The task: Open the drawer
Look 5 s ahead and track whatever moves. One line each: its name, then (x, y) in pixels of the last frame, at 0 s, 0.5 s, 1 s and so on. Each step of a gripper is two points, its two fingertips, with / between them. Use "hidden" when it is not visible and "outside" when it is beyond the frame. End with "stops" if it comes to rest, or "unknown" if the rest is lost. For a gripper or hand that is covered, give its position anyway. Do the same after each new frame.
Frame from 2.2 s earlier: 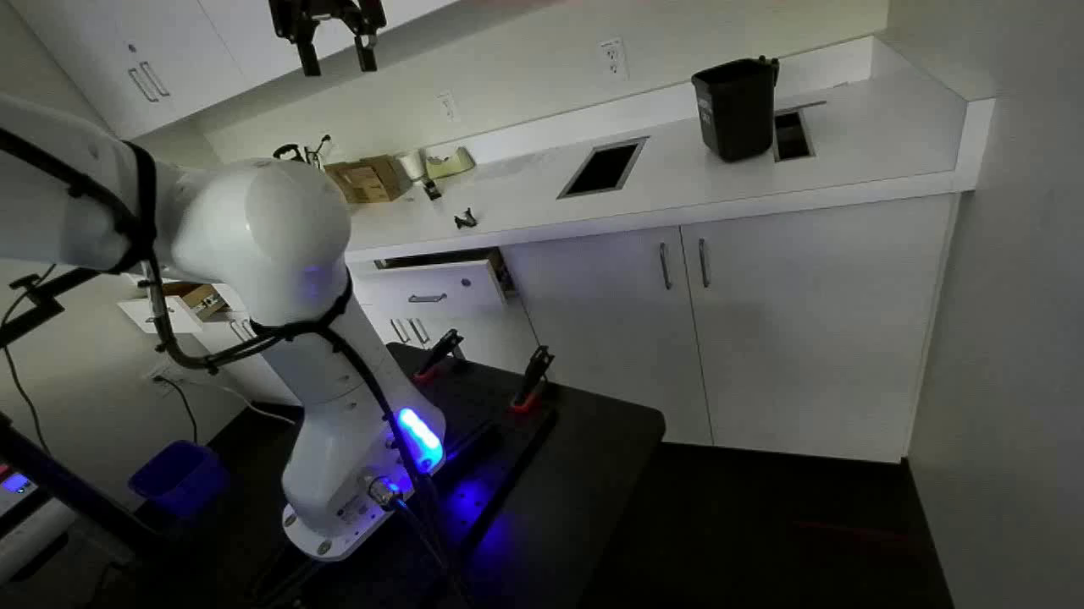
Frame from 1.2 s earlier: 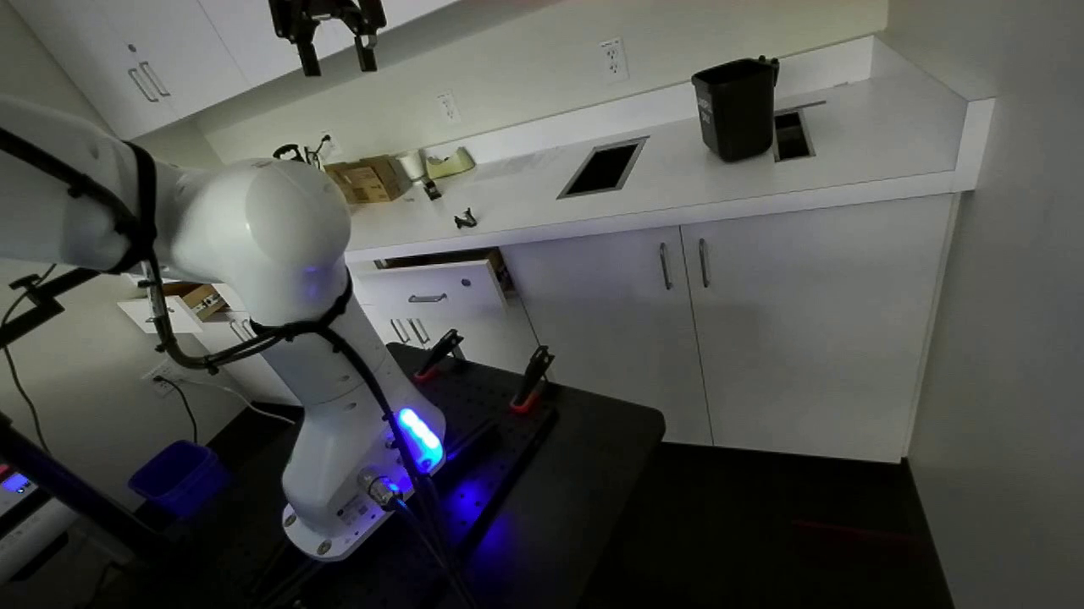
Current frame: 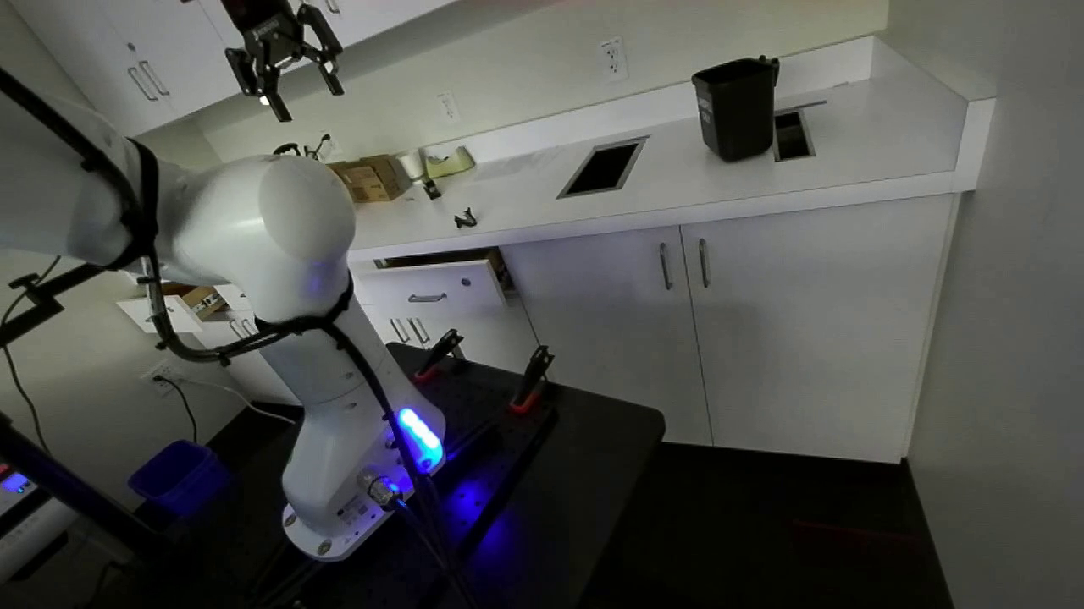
gripper: (338, 96)/(290, 121) (336, 125)/(290, 156) (337, 128)/(295, 164) (338, 184)/(311, 226) (361, 216)/(344, 257) (366, 205)/(355, 249) (381, 221)/(388, 263) (384, 255)/(391, 292) (385, 252)/(396, 286) (391, 266)/(404, 297) (397, 283)/(408, 314)

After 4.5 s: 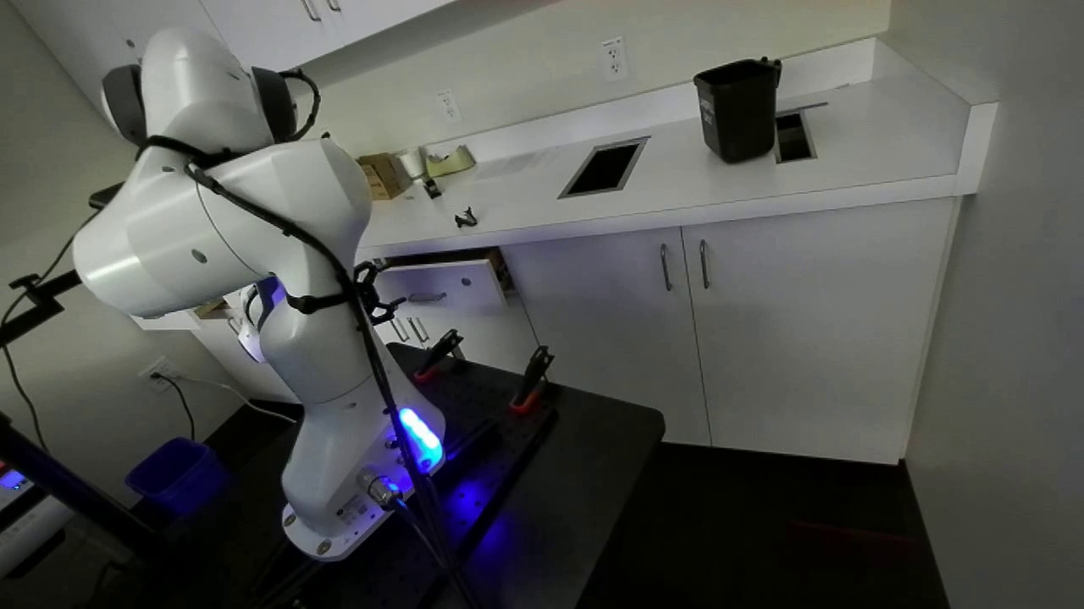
white drawer with metal handle: (434, 286) (434, 286) (434, 286) (434, 286) (434, 286) (433, 287) (429, 291) (426, 296) (421, 302) stops
gripper: (392, 267)/(404, 298) (397, 283)/(408, 314) (399, 284)/(410, 314) (408, 288)/(420, 317) (417, 295)/(424, 311) (420, 296)/(421, 299) (416, 300)/(417, 303) (398, 320)/(400, 323) (383, 336)/(385, 339) (377, 341)/(379, 345) (319, 333)/(324, 354)

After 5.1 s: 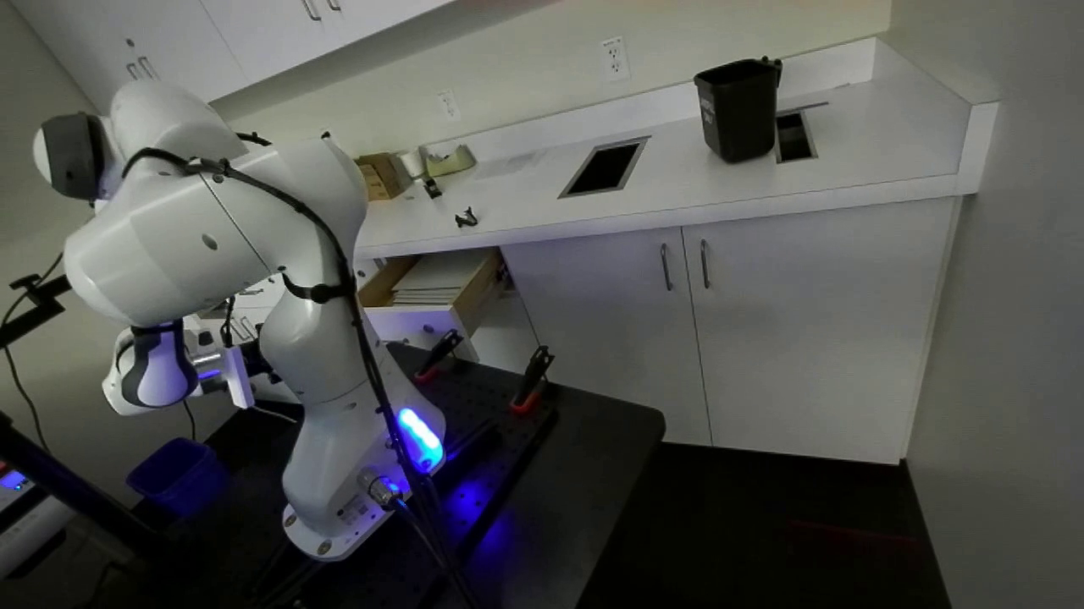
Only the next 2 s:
gripper: (312, 330)/(317, 354) (297, 315)/(292, 351) (296, 294)/(285, 332) (301, 254)/(292, 296) (301, 257)/(293, 298)

